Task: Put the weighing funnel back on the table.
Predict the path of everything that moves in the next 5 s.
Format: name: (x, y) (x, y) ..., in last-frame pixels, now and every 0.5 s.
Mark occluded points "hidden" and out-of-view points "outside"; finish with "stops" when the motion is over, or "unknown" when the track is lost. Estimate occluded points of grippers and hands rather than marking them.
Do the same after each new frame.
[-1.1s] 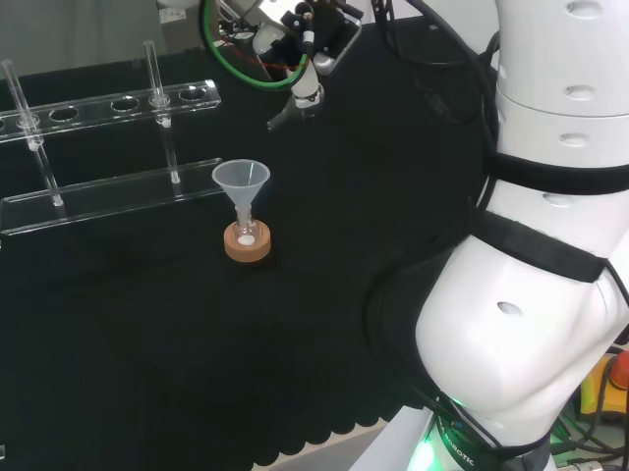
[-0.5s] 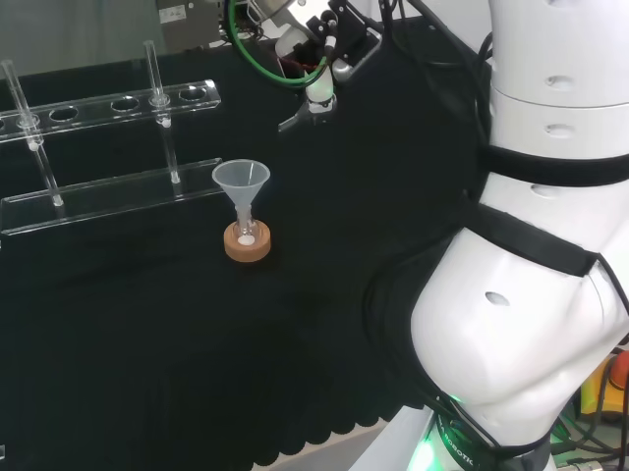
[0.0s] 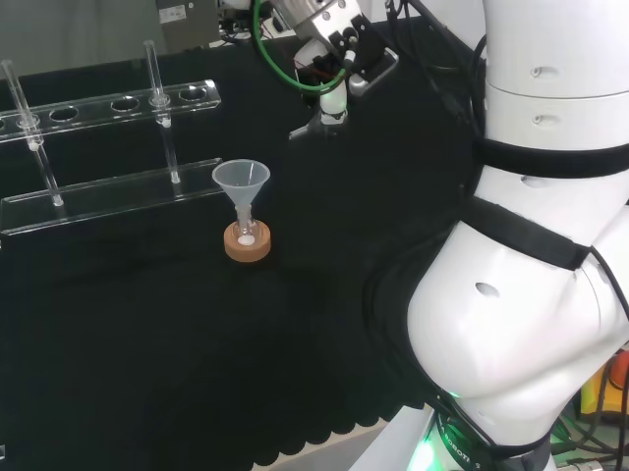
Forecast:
clear glass weighing funnel: (316, 127) (320, 144) (324, 162) (328, 180) (325, 186) (321, 192) (320, 195) stops
robot's hand: (341, 120) (349, 141) (351, 160) (351, 175) (346, 181) (341, 189) (340, 191) (340, 191) (339, 191) (333, 195) (334, 195)

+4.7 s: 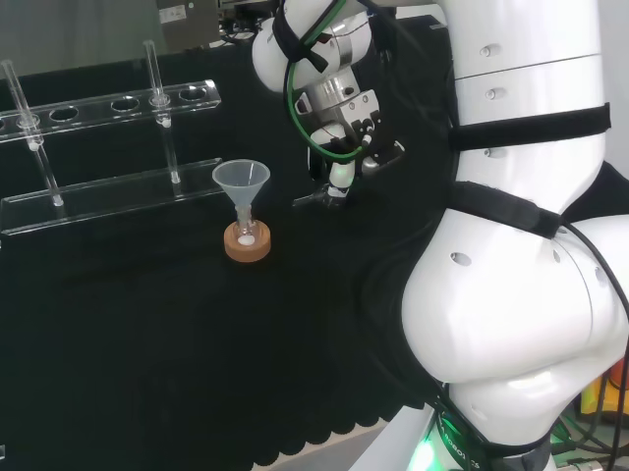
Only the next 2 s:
robot's hand: (333, 195) (336, 197) (329, 195) (325, 188) (331, 161)

